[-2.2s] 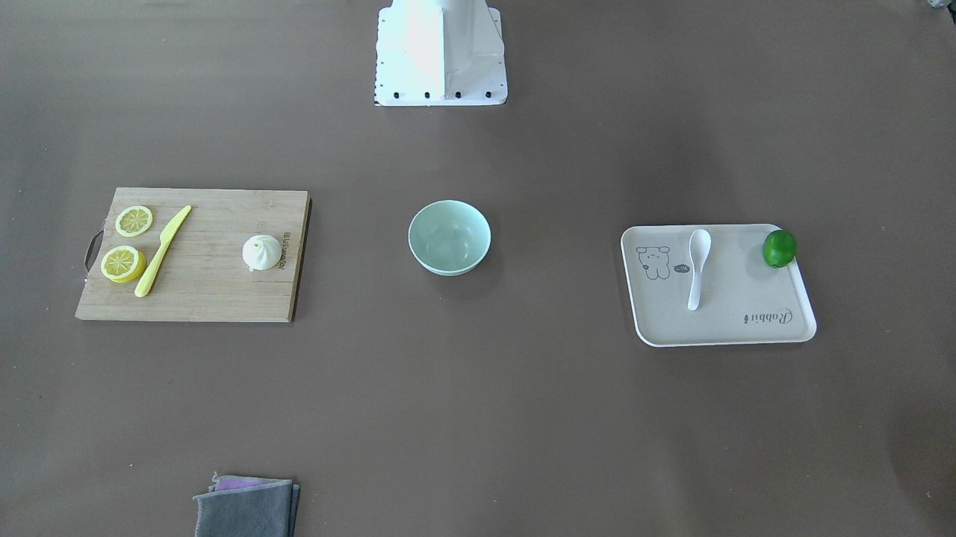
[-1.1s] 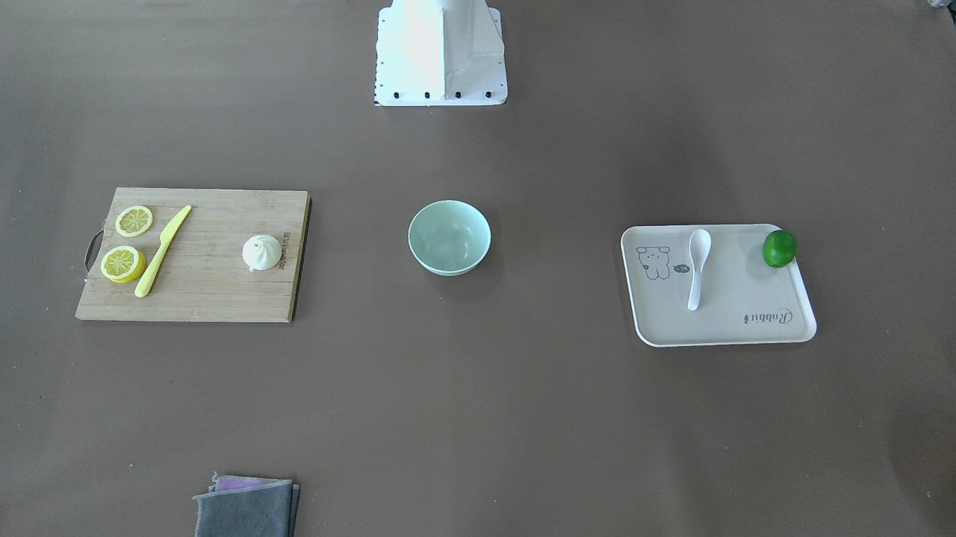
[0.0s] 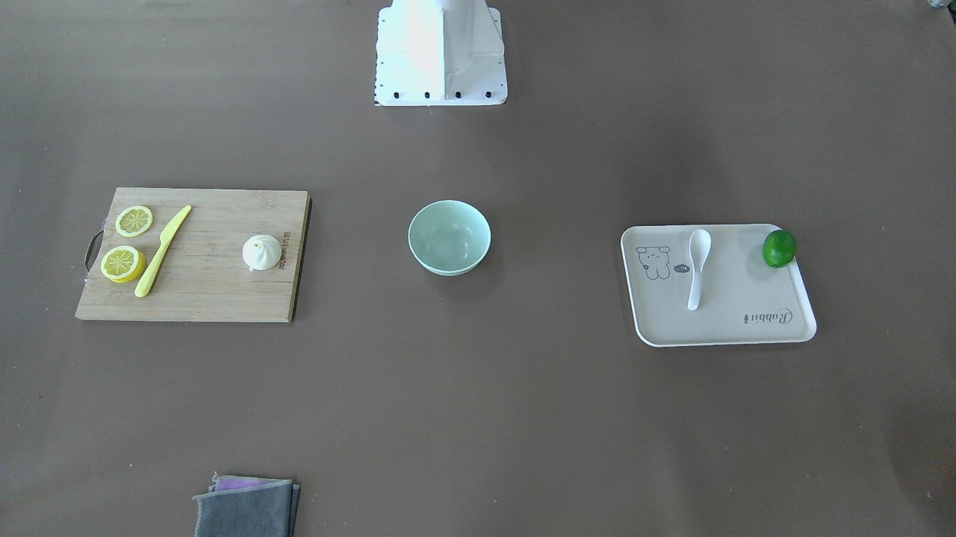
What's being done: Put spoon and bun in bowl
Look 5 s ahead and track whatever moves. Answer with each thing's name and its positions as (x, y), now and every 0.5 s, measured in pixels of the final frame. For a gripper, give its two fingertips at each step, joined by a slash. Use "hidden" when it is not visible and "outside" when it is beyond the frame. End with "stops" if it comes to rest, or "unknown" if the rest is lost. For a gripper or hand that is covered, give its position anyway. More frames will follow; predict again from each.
robot's left gripper: outside outside outside outside (897, 263)/(834, 236) (774, 282)/(720, 258) (699, 287)/(647, 272) (704, 289)/(653, 275) (718, 287)/(668, 272) (711, 290)/(670, 278) (707, 291)/(678, 283)
robot's right gripper: outside outside outside outside outside outside (39, 249)/outside (85, 254)/(23, 266) (115, 254)/(54, 265) (127, 254)/(66, 266) (127, 255)/(66, 266)

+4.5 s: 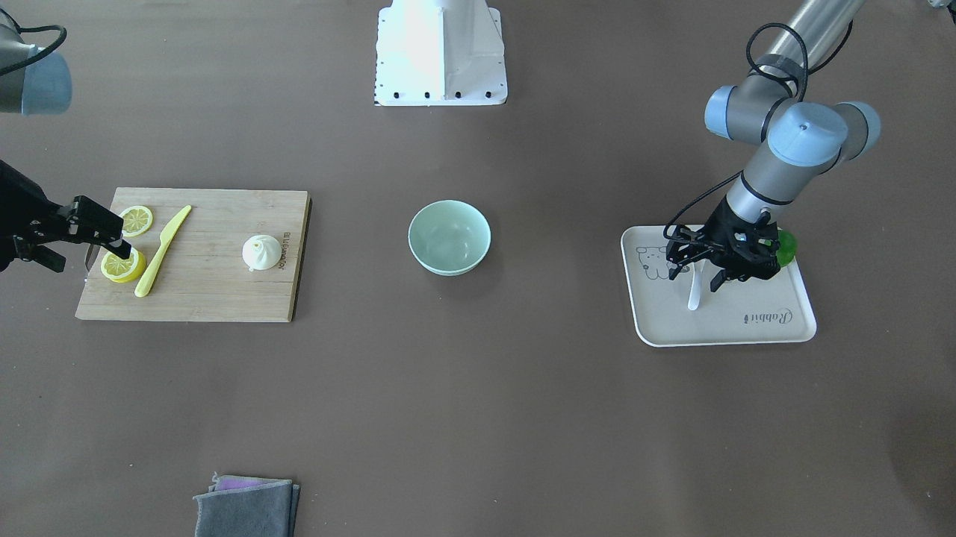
white spoon: (698, 265) (698, 265) (698, 266) (692, 270) (646, 271) (610, 270) (595, 266) (587, 263) (563, 260) (513, 258) (463, 256)
white steamed bun: (261, 252) (261, 252) (261, 252) (261, 252) (261, 252) (261, 252) (260, 253) (257, 258) (265, 260) (288, 256) (312, 252)
robot's left gripper: (712, 290)/(670, 278) (707, 291)/(678, 283) (701, 291)/(690, 289) (703, 297)/(694, 295) (651, 303)/(642, 301) (607, 297)/(598, 295) (599, 294)/(589, 292) (593, 292)/(583, 290) (578, 285)/(568, 283) (507, 276)/(498, 275) (455, 272)/(446, 271)
robot's right gripper: (126, 254)/(66, 266) (127, 255)/(66, 266) (127, 254)/(66, 266) (147, 255)/(87, 264) (216, 251)/(159, 257) (272, 245)/(218, 252) (284, 243)/(242, 248) (269, 248)/(255, 249) (262, 251)/(255, 252) (297, 246)/(290, 247) (319, 243)/(313, 244)

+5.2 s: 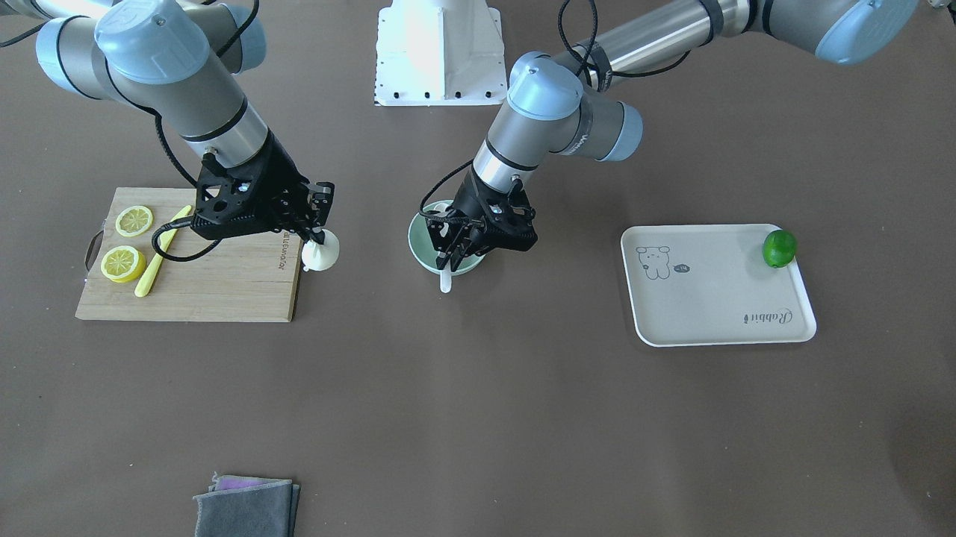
white steamed bun: (320, 251) (353, 244) (386, 238) (415, 237) (444, 236) (459, 236) stops
robot's left gripper: (448, 269)/(439, 267) (456, 262)/(427, 257) (548, 293)/(495, 282) (661, 318)/(606, 305) (696, 328)/(640, 313) (705, 333)/(648, 320) (718, 337)/(661, 324) (859, 318)/(795, 308) outside/(929, 250) outside outside
robot's right gripper: (321, 243)/(315, 244) (330, 241)/(325, 241) (381, 231)/(376, 232) (433, 231)/(428, 232) (453, 226)/(448, 227) (473, 227)/(443, 234) (461, 225)/(403, 236) (358, 244)/(292, 255) (194, 238)/(120, 254) (29, 242)/outside outside

